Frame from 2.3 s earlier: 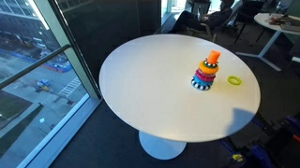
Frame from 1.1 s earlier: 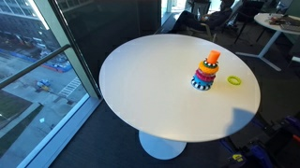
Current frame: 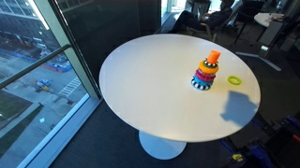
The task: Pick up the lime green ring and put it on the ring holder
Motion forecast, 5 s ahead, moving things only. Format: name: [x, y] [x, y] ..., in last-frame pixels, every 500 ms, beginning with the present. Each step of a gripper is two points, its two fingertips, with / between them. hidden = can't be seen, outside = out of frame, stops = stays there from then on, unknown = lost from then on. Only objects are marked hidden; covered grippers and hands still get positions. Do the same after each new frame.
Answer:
gripper: [285, 51]/[264, 58] [272, 54]/[255, 61] [264, 57]/[251, 66] [263, 58]/[251, 67] [258, 62]/[244, 69] [246, 65]/[233, 70] [243, 68]/[229, 71] [243, 72]/[227, 74] [244, 75]/[227, 76] [245, 78]/[228, 77] [243, 80]/[226, 79]

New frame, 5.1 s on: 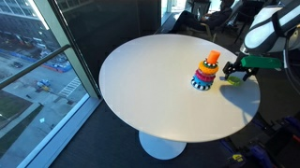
lime green ring: [234, 80] [234, 80] [233, 81] [233, 81] [232, 78] [233, 68] [232, 51] [226, 44] [221, 41] [217, 47] [215, 52]
gripper: [243, 80]/[226, 79] [241, 80]/[225, 78] [240, 80]/[224, 78] [238, 81]/[225, 79] [238, 80]/[225, 78] [239, 68]/[226, 66] [238, 53]/[224, 50] [234, 42]/[220, 39] [226, 42]/[212, 38] [223, 49]/[209, 47] [222, 55]/[208, 53]

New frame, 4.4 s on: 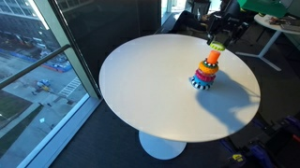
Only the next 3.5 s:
lime green ring: [217, 46] [215, 51] [214, 56] [212, 61] stops
gripper: [223, 48]/[209, 45] [223, 54]/[208, 52] [223, 55]/[208, 53] [231, 53]/[211, 52] [245, 47]/[224, 48] [264, 42]/[242, 44] [287, 30]/[262, 31] [298, 24]/[273, 25]

